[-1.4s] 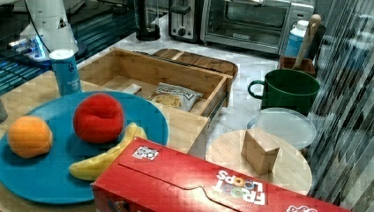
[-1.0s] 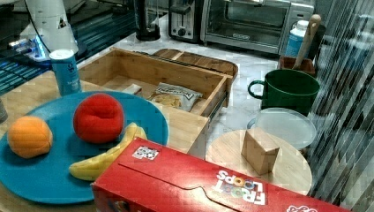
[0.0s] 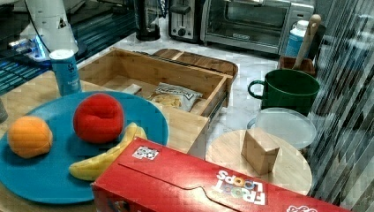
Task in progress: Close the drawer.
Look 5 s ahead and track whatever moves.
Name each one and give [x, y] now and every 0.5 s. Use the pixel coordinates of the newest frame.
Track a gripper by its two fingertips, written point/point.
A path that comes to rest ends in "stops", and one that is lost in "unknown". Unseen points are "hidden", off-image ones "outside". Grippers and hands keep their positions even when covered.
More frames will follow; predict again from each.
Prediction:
wooden drawer with black handle: [155, 91] [155, 91] [155, 91] [155, 91] [155, 91] [151, 95] [144, 102] [136, 110] [128, 118] [126, 120] [124, 122]
black robot gripper: outside outside [182, 30]/[185, 29] [177, 43]/[180, 42] [172, 55]/[174, 55] [172, 67]/[175, 66] [177, 77]/[180, 76] [170, 87]/[172, 86] [153, 97]/[155, 96] [156, 102]/[158, 100] [159, 106]/[161, 105]

